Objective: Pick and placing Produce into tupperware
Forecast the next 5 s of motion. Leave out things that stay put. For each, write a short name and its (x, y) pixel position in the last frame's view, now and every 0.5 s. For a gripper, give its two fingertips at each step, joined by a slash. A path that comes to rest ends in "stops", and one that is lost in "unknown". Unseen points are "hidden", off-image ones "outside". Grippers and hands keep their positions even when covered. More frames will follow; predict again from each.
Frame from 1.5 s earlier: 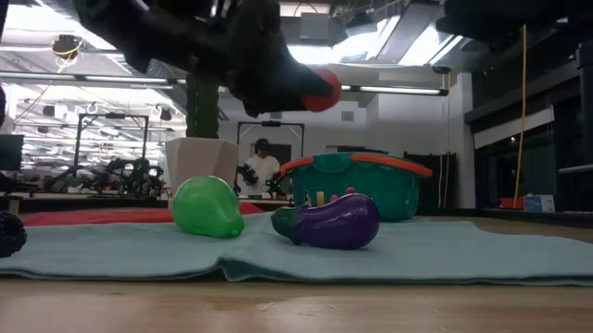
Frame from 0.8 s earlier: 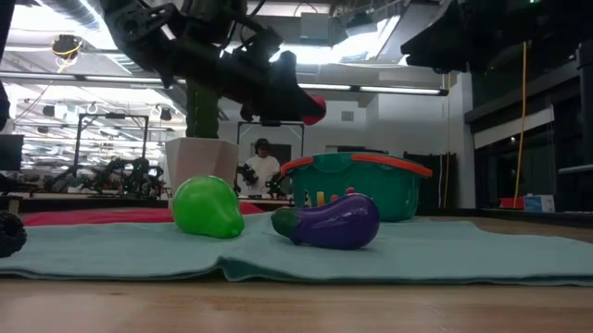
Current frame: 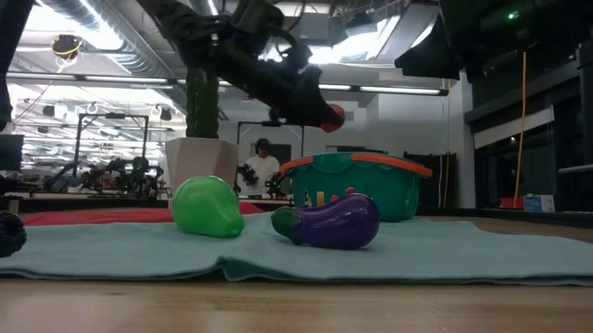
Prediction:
red toy fruit: (330, 117) (333, 122) (335, 127) (338, 134) (341, 155) (344, 175) (345, 185) (346, 190) stops
robot's left gripper: (331, 125)/(339, 123) (336, 137)/(343, 137) (337, 129)/(342, 129) (337, 139)/(342, 139) (350, 157)/(354, 157) (350, 171)/(354, 171) (352, 166)/(357, 168) (343, 167)/(350, 171) (350, 157)/(356, 158) (342, 117)/(344, 112) (282, 87)/(281, 80)
robot's right gripper: (395, 65)/(402, 72) (396, 68)/(403, 75) (396, 68)/(403, 75) (396, 69)/(403, 75) (397, 70)/(403, 77) (397, 73)/(404, 78) (397, 73)/(404, 78) (397, 73)/(404, 78) (397, 73)/(403, 79) (397, 75)/(399, 82) (401, 76)/(396, 86)

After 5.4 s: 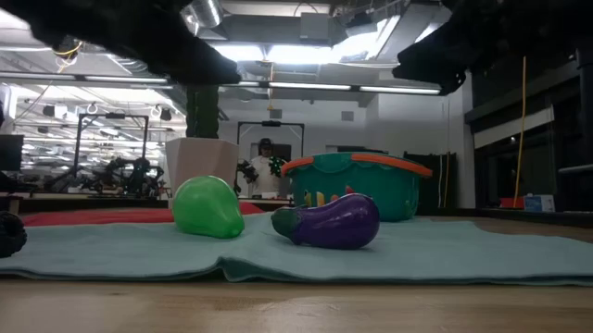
purple toy eggplant: (330, 223) (330, 223) (330, 223) (330, 223) (330, 223) (332, 223) (334, 223) (333, 224) (332, 224) (330, 223) (354, 196)
robot's left gripper: (240, 79)/(235, 69) (212, 87)/(194, 78) (190, 84)/(162, 74) (188, 88)/(159, 78) (188, 88)/(159, 79) (185, 97)/(155, 90) (185, 98)/(155, 91) stops
robot's right gripper: (398, 60)/(393, 73) (367, 47)/(359, 59) (319, 38)/(318, 58) (303, 72)/(311, 93) (315, 109)/(327, 126) (319, 168)/(331, 174) (323, 224)/(335, 217) (322, 233)/(335, 225) (331, 237)/(341, 229) (333, 234)/(339, 229) (348, 179)/(353, 180)

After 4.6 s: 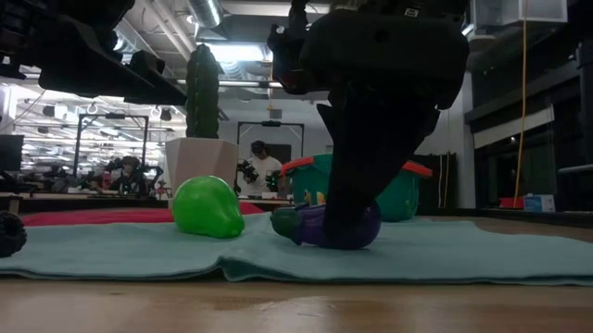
purple toy eggplant: (330, 223) (361, 190) (391, 157) (413, 125) (423, 96) (432, 67) (423, 74) (405, 99) (385, 102) (369, 97) (380, 114)
robot's left gripper: (184, 101)/(153, 94) (183, 101)/(153, 95) (184, 101)/(153, 95) (191, 105)/(166, 99) (206, 109)/(191, 104) (211, 113)/(200, 109) (211, 113)/(200, 109) (211, 113)/(200, 109) (211, 114)/(199, 111) (209, 118)/(197, 116) (209, 118)/(197, 116)
robot's right gripper: (333, 234)/(339, 229) (357, 154)/(360, 158) (402, 103)/(403, 104) (402, 127)/(403, 134) (419, 80)/(413, 90) (438, 57)/(426, 68) (407, 74)/(406, 82) (403, 103)/(407, 107) (379, 104)/(384, 107) (365, 100)/(369, 102) (377, 116)/(380, 119)

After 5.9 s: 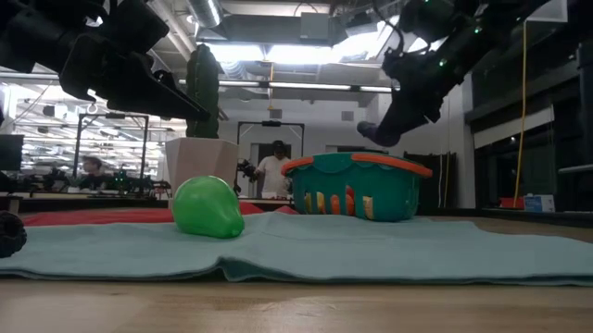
purple toy eggplant: (380, 133) (377, 158) (375, 175) (373, 187) stops
robot's left gripper: (209, 118)/(197, 116) (209, 118)/(197, 116) (206, 129)/(193, 130) (205, 129)/(193, 130) (205, 129)/(193, 130) (205, 129)/(193, 130) (206, 126)/(193, 126) (221, 83)/(205, 74) (249, 99)/(231, 95) (255, 113)/(233, 120) (244, 111)/(212, 112)
robot's right gripper: (377, 136)/(381, 138) (373, 162)/(377, 164) (370, 179)/(373, 179) (372, 185)/(375, 185) (369, 185)/(376, 185) (365, 146)/(372, 149) (378, 107)/(379, 120) (387, 89)/(382, 106) (396, 79)/(387, 101) (405, 73)/(393, 97) (401, 76)/(391, 98)

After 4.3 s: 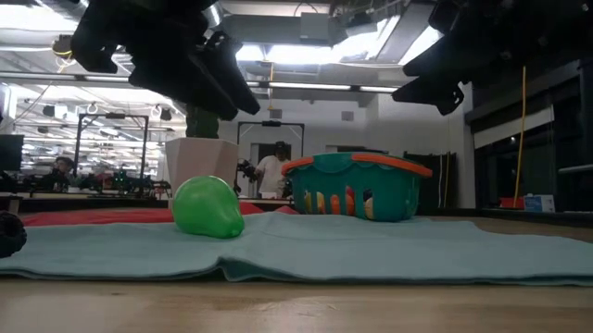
green toy pear: (207, 208) (207, 208) (207, 208) (205, 208) (201, 208) (198, 208) (187, 208) (182, 208) (183, 204) (185, 194) (192, 132)
robot's left gripper: (256, 112)/(234, 117) (252, 108)/(231, 116) (225, 124)/(187, 121) (219, 160)/(170, 159) (225, 178)/(179, 176) (224, 191)/(180, 188) (211, 208)/(164, 202) (206, 219)/(158, 212) (207, 218)/(167, 213) (203, 211)/(164, 206) (212, 139)/(176, 124)
robot's right gripper: (404, 73)/(392, 97) (404, 73)/(393, 97) (401, 76)/(391, 98) (402, 89)/(392, 109) (401, 97)/(391, 116) stops

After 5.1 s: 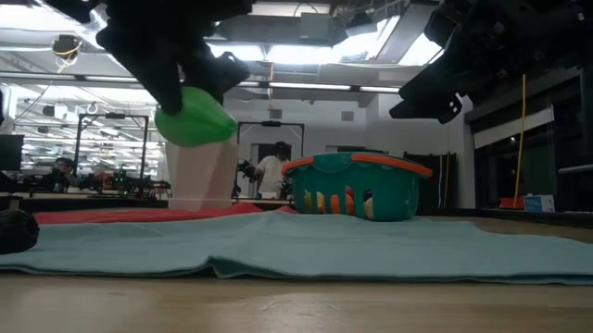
green toy pear: (194, 117) (192, 84) (194, 65) (201, 64) (212, 75) (233, 88) (265, 99) (299, 109) (315, 105) (312, 105) (334, 118)
robot's left gripper: (213, 129)/(178, 114) (208, 96)/(178, 77) (205, 54)/(177, 34) (211, 64)/(191, 49) (224, 80)/(219, 68) (230, 89)/(228, 79) (272, 99)/(276, 93) (299, 109)/(307, 104) (316, 105)/(323, 101) (313, 106)/(315, 103) (332, 117)/(335, 114)
robot's right gripper: (400, 96)/(390, 114) (400, 96)/(390, 114) (387, 58)/(376, 77) (427, 62)/(409, 83) (432, 73)/(413, 93) (432, 72)/(413, 93) (432, 75)/(414, 97) stops

